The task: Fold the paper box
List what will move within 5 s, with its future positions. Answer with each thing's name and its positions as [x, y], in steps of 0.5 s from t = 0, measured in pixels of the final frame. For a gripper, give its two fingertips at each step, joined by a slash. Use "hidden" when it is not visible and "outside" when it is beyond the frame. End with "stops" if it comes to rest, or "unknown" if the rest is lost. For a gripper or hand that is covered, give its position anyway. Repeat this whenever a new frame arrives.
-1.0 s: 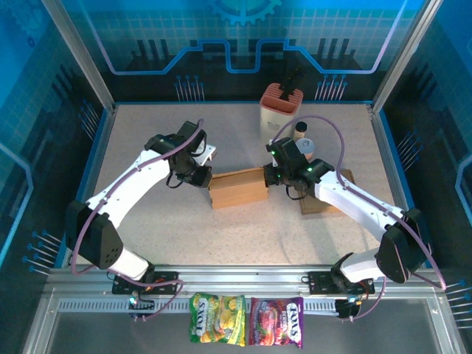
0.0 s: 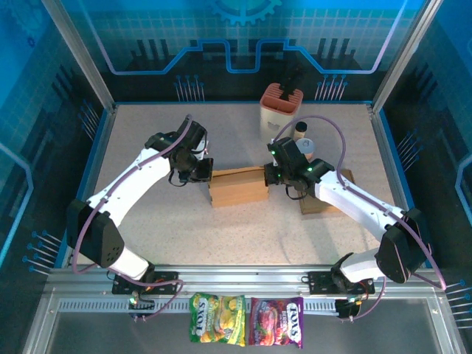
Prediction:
robot's left gripper: [209, 179]/[209, 179] [210, 179]/[210, 179] [210, 183]/[210, 183] [210, 184]/[210, 184] [211, 185]/[211, 185] [211, 185]/[211, 185] [211, 185]/[211, 185] [206, 189]/[212, 189] [203, 181]/[211, 177] [206, 186]/[213, 182] [208, 188]/[214, 185]
robot's right gripper: [270, 171]/[270, 171] [270, 171]/[271, 171] [271, 173]/[271, 173] [264, 178]/[277, 177] [278, 168]/[290, 191] [272, 167]/[278, 193] [268, 171]/[273, 191] stops

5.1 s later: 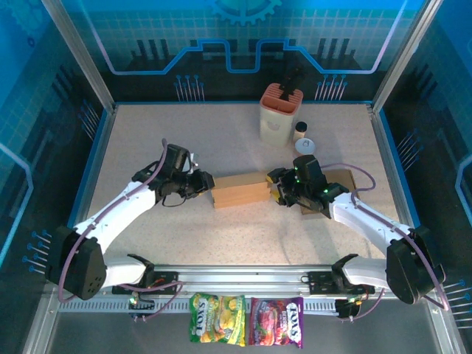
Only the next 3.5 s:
robot's left gripper: [209, 188]/[213, 186] [212, 188]/[215, 188] [213, 214]/[216, 214] [206, 198]/[215, 194] [160, 167]/[183, 156] [142, 178]/[169, 170] [146, 176]/[173, 170] [149, 172]/[173, 168]
robot's right gripper: [269, 179]/[273, 192] [269, 180]/[275, 195] [278, 190]/[286, 205] [272, 197]/[286, 205] [324, 157]/[352, 167] [312, 170]/[339, 170] [312, 169]/[338, 169] [310, 163]/[335, 162]

